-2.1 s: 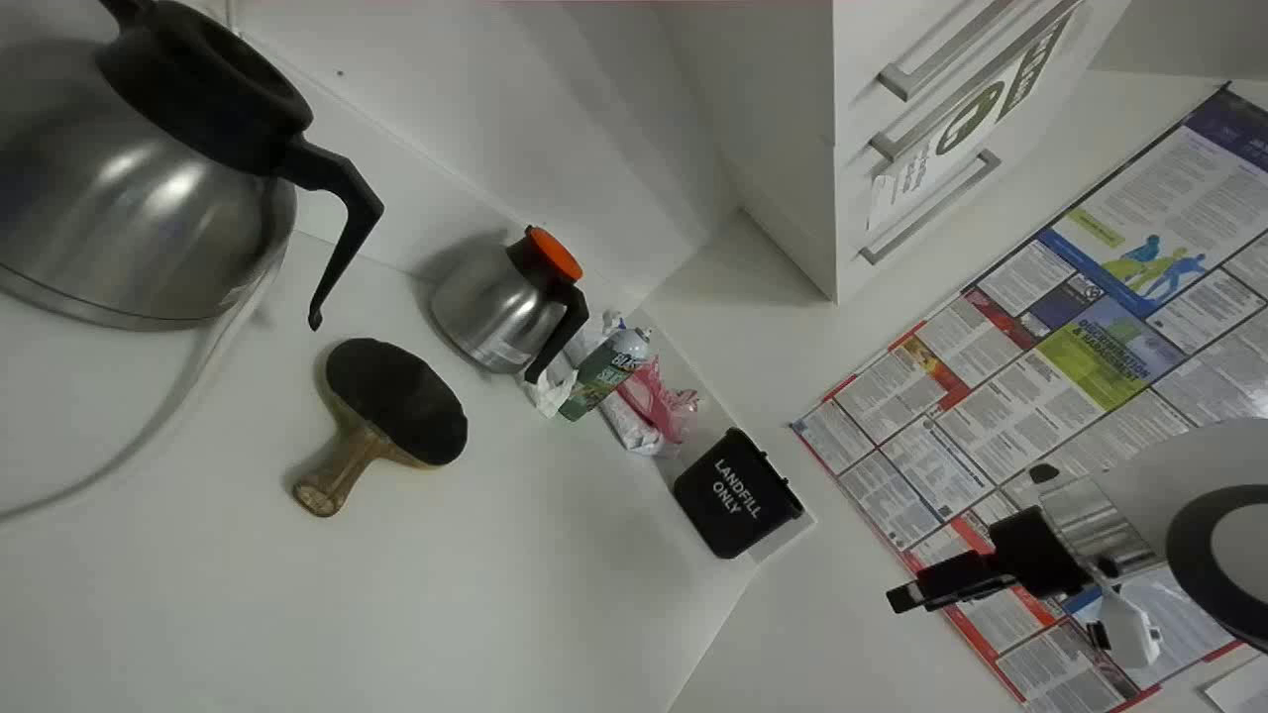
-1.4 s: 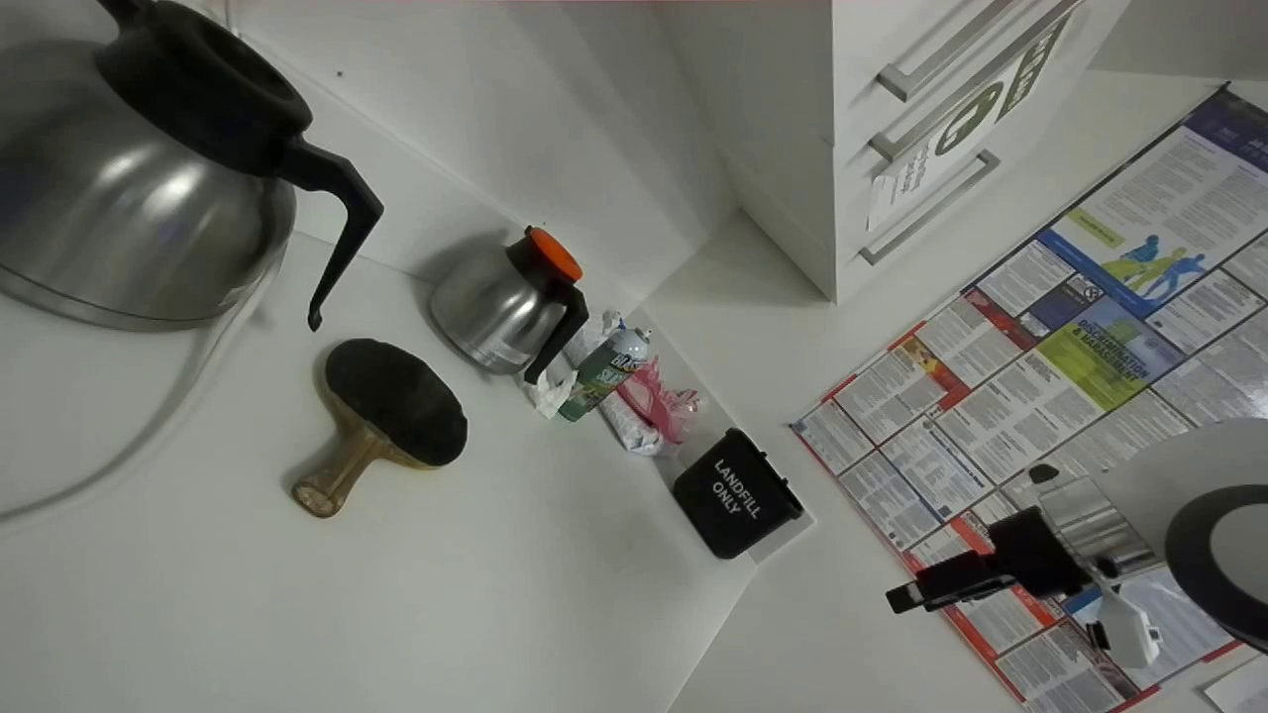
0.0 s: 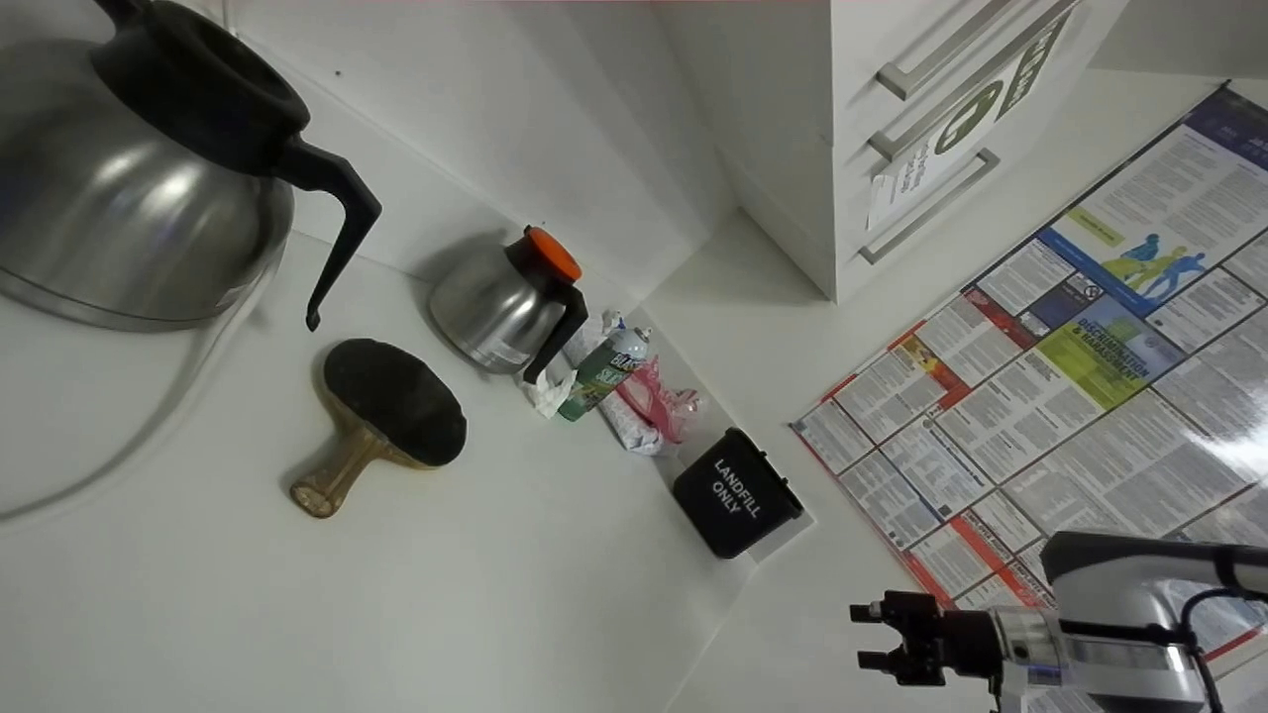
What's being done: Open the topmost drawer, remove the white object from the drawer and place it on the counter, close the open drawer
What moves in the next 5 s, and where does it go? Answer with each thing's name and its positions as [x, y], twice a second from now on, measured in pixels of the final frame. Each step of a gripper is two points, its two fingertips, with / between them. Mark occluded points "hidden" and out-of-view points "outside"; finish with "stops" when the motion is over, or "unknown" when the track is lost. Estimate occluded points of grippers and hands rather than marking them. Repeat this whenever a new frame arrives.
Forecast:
gripper: [860, 658]/[851, 617] [848, 667]/[841, 626] [819, 683]/[815, 633] outside/[773, 670] outside/[755, 680] outside/[745, 672] [685, 698]/[712, 651] [670, 679]/[700, 635] [657, 672]/[687, 629] [658, 653]/[672, 634] [659, 653]/[665, 644]

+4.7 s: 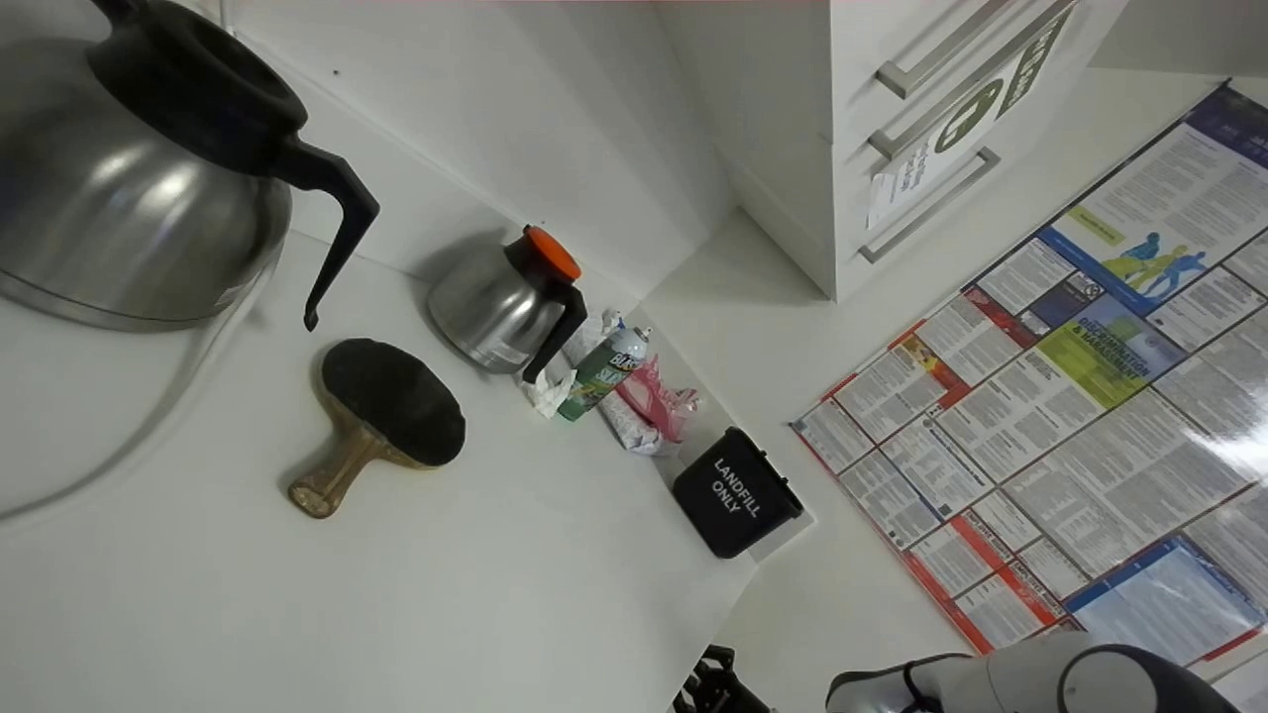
white-fronted wooden drawer: hidden hidden [713, 669] [725, 676] [737, 686] stops
gripper: [659, 653]/[665, 644] [663, 660]/[669, 651] outside/[707, 709] outside outside outside outside outside outside/[894, 709] outside/[841, 681] outside/[789, 705]

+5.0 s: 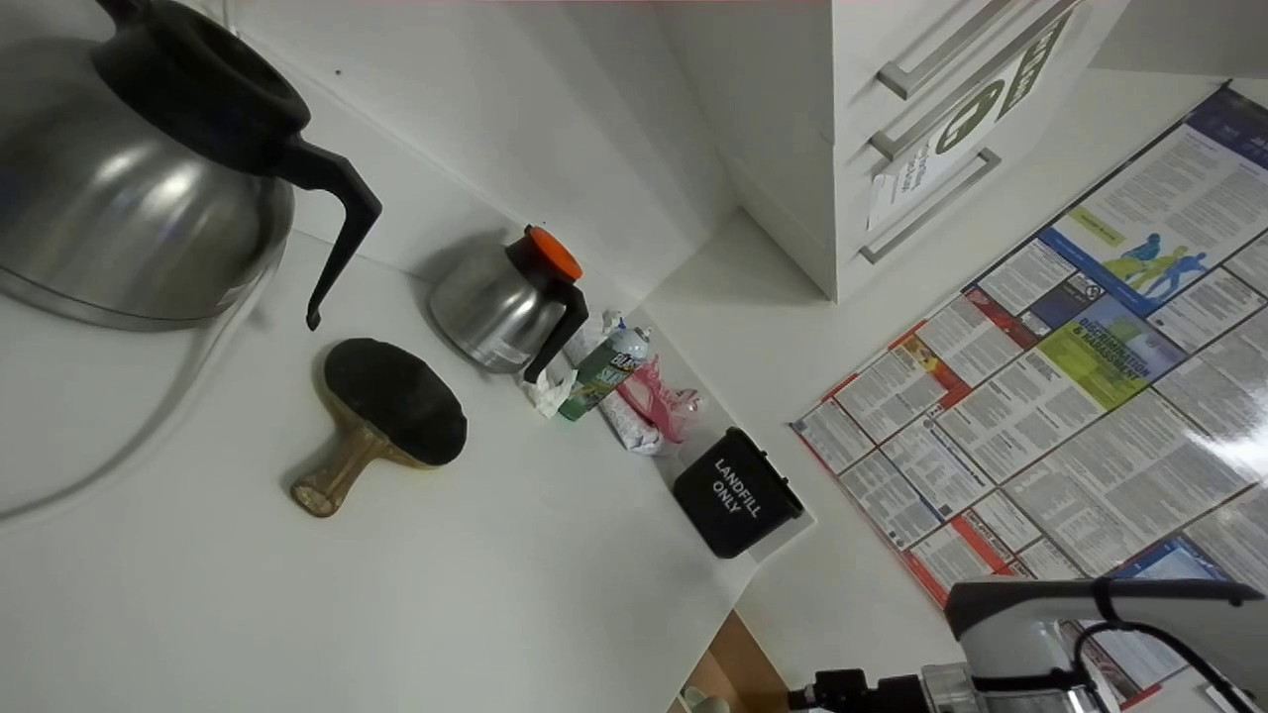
white plastic juicer: [703, 711] [703, 711] [703, 711] [703, 711] [703, 711] [703, 711] [710, 711] [737, 691] [764, 628] [750, 548] [704, 510]
gripper: outside/[789, 705] outside/[748, 711] outside outside/[727, 711] outside/[718, 708] [730, 711]/[703, 708] [718, 707]/[700, 704] [750, 686]/[734, 680] [779, 625]/[764, 616] [769, 535]/[756, 527] [712, 492]/[698, 487]

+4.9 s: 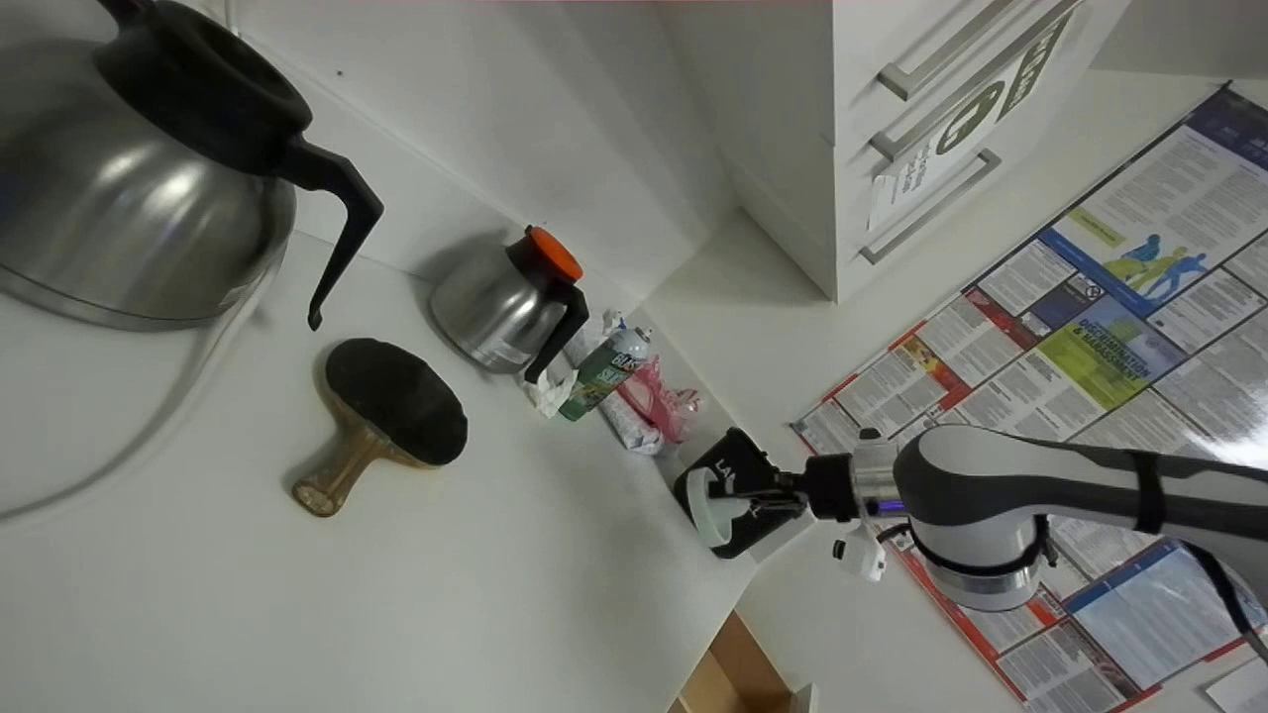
white plastic juicer: [713, 507] [679, 519] [650, 542] [636, 557] stops
gripper: [727, 497]/[714, 492] [687, 502]/[671, 499] [678, 522]/[657, 521] [688, 529]/[652, 527] [736, 544]/[704, 530] [826, 590]/[803, 566] [879, 688]/[867, 656] outside/[841, 700] outside outside outside

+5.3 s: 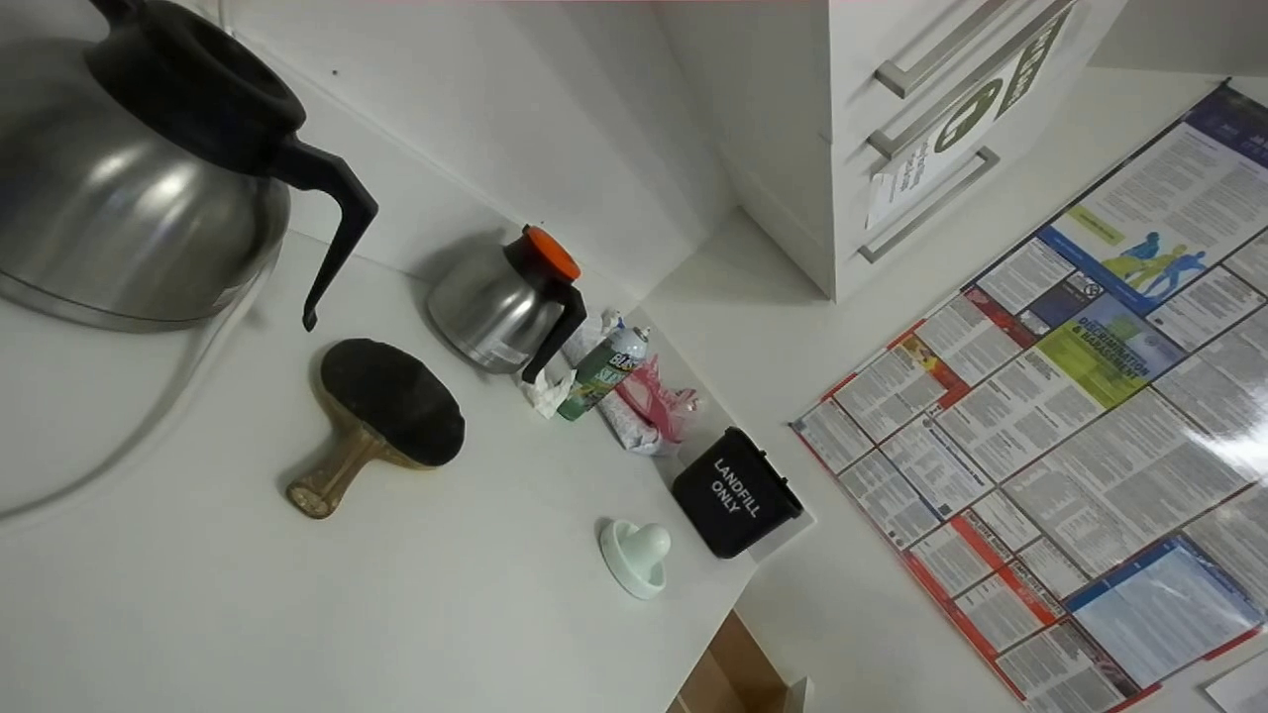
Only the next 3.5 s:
white-fronted wooden drawer: [737, 685] [729, 680] [721, 674] [695, 655] [668, 636] hidden hidden hidden
gripper: outside outside outside [740, 688]/[740, 688] [705, 638]/[706, 638] [693, 631]/[693, 631] [749, 656]/[749, 656] [808, 651]/[808, 650]

